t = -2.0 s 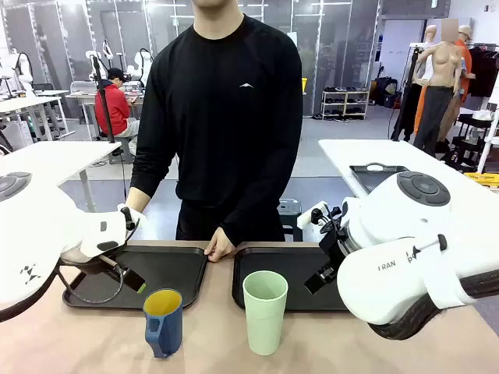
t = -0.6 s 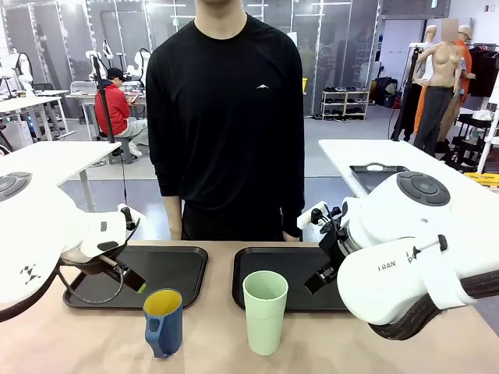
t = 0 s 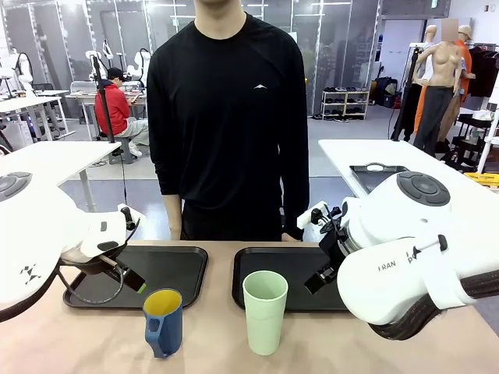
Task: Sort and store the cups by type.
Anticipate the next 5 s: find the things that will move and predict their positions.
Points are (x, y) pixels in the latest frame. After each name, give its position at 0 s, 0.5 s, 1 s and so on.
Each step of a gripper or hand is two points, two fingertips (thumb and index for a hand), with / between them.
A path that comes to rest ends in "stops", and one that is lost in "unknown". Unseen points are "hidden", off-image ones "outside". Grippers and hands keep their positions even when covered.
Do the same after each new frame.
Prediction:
hand on the right: (283, 241)/(286, 252) (282, 240)/(286, 252) (283, 240)/(286, 252) (284, 240)/(287, 252) (283, 239)/(286, 251) (282, 239)/(286, 250) (281, 238)/(285, 250) (269, 232)/(278, 251) (256, 226)/(271, 252) (245, 221)/(264, 253) (243, 218)/(262, 249)
robot's left gripper: (141, 288)/(116, 271) (139, 287)/(114, 269) (135, 250)/(100, 236) (158, 245)/(120, 237) (155, 243)/(117, 236) (98, 235)/(60, 233) (88, 243)/(51, 244) stops
robot's right gripper: (337, 268)/(310, 288) (338, 265)/(311, 285) (349, 218)/(315, 237) (352, 210)/(313, 229) (355, 211)/(317, 230) (388, 221)/(350, 233) (392, 231)/(357, 241) stops

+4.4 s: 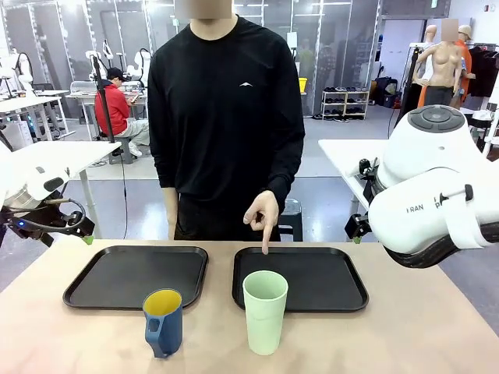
hand on the right: (246, 221)/(265, 253) (244, 218)/(262, 250) (241, 215)/(259, 246) (239, 212)/(257, 242) (240, 213)/(257, 243) stops
robot's right gripper: (391, 230)/(356, 239) (392, 230)/(357, 239) (392, 230)/(357, 239) (392, 229)/(357, 240) (407, 238)/(383, 262) (414, 244)/(411, 278) (401, 250)/(403, 284) (397, 254)/(401, 287) (358, 271)/(364, 303) (320, 287)/(330, 322) (309, 300)/(314, 332)

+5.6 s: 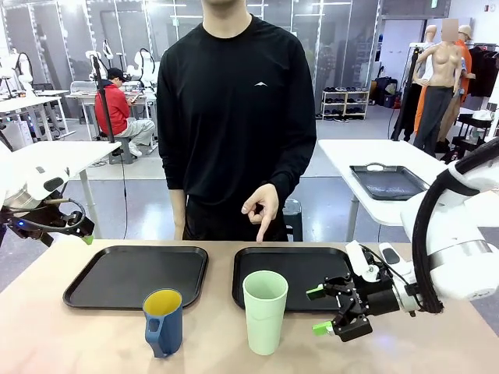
light green cup: (265, 311) (265, 311) (265, 311) (265, 311) (265, 311) (262, 310) (259, 306) (258, 297) (259, 293) stops
hand on the left: (183, 245)/(180, 256) (183, 245)/(180, 256) (183, 245)/(180, 256) (183, 245)/(180, 256) (183, 245)/(180, 256) (183, 245)/(180, 256) (183, 245)/(180, 256) (183, 245)/(180, 256) (183, 246)/(180, 257) (182, 243)/(178, 254) (175, 178)/(170, 179)
hand on the right: (243, 212)/(259, 242) (242, 211)/(258, 242) (242, 211)/(257, 242) (242, 211)/(257, 242) (242, 212)/(257, 242) (241, 212)/(256, 243) (241, 212)/(256, 243) (252, 218)/(266, 244) (279, 234)/(287, 245) (286, 240)/(292, 246) (282, 240)/(289, 247)
robot's right gripper: (308, 298)/(313, 329) (297, 294)/(301, 323) (281, 296)/(288, 325) (270, 298)/(278, 327) (256, 300)/(265, 330) (246, 307)/(253, 332) (244, 305)/(252, 331) (240, 288)/(250, 318) stops

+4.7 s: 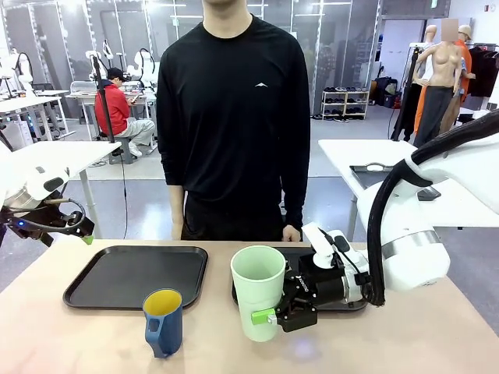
light green cup: (259, 291) (259, 291) (259, 291) (259, 291) (259, 291) (250, 276) (240, 256) (219, 245) (192, 240) (165, 235) (158, 241)
hand on the left: (181, 241)/(177, 252) (171, 136)/(165, 131) (165, 65)/(155, 52) (171, 134)/(157, 139) (177, 202)/(159, 227) (180, 216)/(161, 245) (184, 217)/(164, 245) (183, 217)/(164, 244) (180, 217)/(163, 244) stops
robot's right gripper: (241, 287)/(250, 317) (241, 287)/(250, 317) (241, 287)/(250, 317) (241, 287)/(250, 317) (241, 287)/(250, 317) (241, 286)/(251, 316) (230, 258)/(239, 285) (198, 231)/(206, 251) (167, 223)/(172, 240) (156, 231)/(155, 247) (153, 238)/(148, 254)

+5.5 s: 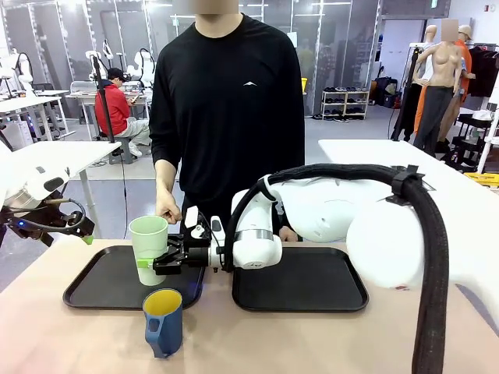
hand on the left: (180, 218)/(161, 245) (179, 219)/(160, 244) (178, 217)/(160, 234) (178, 224)/(167, 235) (181, 237)/(177, 249) (180, 236)/(178, 249) (181, 238)/(179, 250) stops
robot's right gripper: (144, 245)/(138, 261) (144, 251)/(137, 267) (147, 253)/(139, 271) (148, 254)/(140, 272) (155, 253)/(147, 271) (165, 253)/(158, 270) (181, 250)/(174, 267) (203, 248)/(199, 264) (201, 249)/(196, 265) (201, 248)/(197, 265) (216, 253)/(210, 270)

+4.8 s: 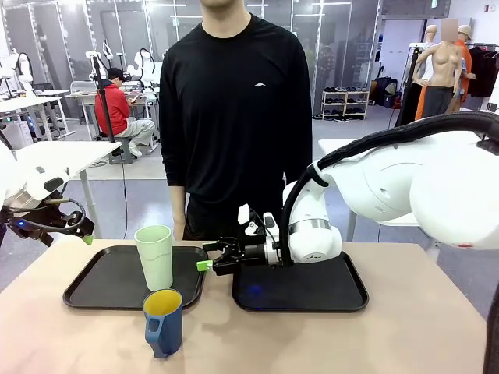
hand on the left: (183, 239)/(180, 251) (183, 239)/(180, 251) (183, 238)/(180, 250) (183, 230)/(179, 240) (185, 216)/(174, 231) (189, 205)/(167, 238) (193, 208)/(168, 245) (196, 214)/(172, 252) (199, 217)/(172, 254) (200, 220)/(172, 258) (199, 224)/(171, 262)
hand on the right: outside outside (285, 239)/(290, 247) (285, 239)/(290, 247) (285, 239)/(289, 245) (283, 239)/(287, 242) (281, 237)/(286, 240) (280, 235)/(284, 239) (290, 241)/(296, 246) (296, 242)/(301, 249) (296, 242)/(302, 249)
robot's left gripper: (89, 241)/(53, 242) (89, 241)/(53, 242) (89, 241)/(53, 242) (89, 241)/(53, 242) (89, 241)/(53, 242) (89, 241)/(53, 242) (89, 241)/(53, 242) (89, 241)/(53, 242) (86, 246)/(51, 243) (57, 267)/(40, 246) (41, 296)/(46, 265)
robot's right gripper: (203, 249)/(198, 265) (253, 264)/(246, 285) (316, 261)/(311, 288) (351, 256)/(354, 283) (350, 251)/(354, 277) stops

